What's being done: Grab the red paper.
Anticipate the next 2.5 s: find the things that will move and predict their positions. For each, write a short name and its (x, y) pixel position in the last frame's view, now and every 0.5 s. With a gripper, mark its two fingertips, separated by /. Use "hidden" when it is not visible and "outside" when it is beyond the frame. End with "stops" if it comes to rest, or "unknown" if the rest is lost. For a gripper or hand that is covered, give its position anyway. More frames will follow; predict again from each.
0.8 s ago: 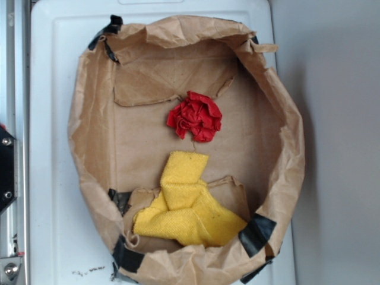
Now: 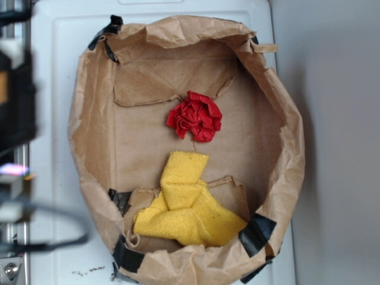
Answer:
black robot gripper: outside (39, 107)/(89, 107) (100, 102)/(146, 102) (157, 114)/(200, 114) (176, 121)/(215, 121) (186, 124)/(220, 124)

